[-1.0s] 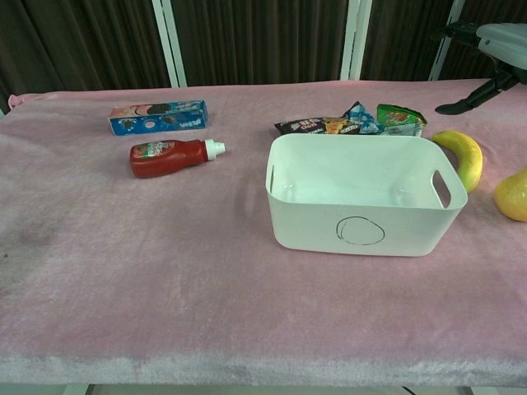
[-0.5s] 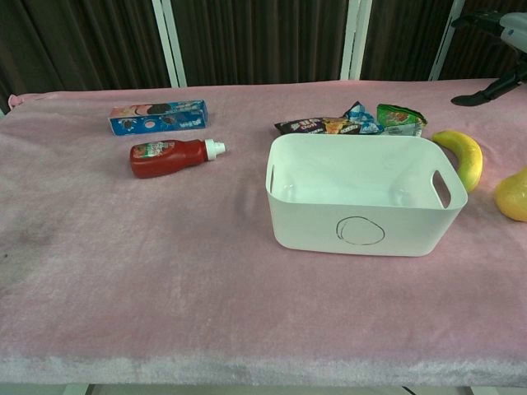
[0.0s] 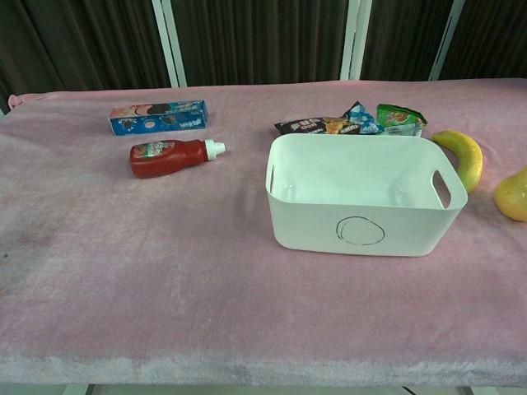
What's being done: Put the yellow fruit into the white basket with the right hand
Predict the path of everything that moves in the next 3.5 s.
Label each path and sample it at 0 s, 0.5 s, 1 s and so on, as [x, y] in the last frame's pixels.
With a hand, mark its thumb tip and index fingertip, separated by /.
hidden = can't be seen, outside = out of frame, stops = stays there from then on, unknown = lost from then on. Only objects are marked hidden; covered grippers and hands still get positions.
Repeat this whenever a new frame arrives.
yellow pear: [521, 194] [521, 194] [522, 192] [510, 171] [476, 125] [421, 135] [389, 184] [384, 205]
right robot hand: outside outside outside [510, 197]/[499, 143] [469, 158]/[473, 83] [419, 170]/[394, 113] [506, 174]/[471, 57] outside

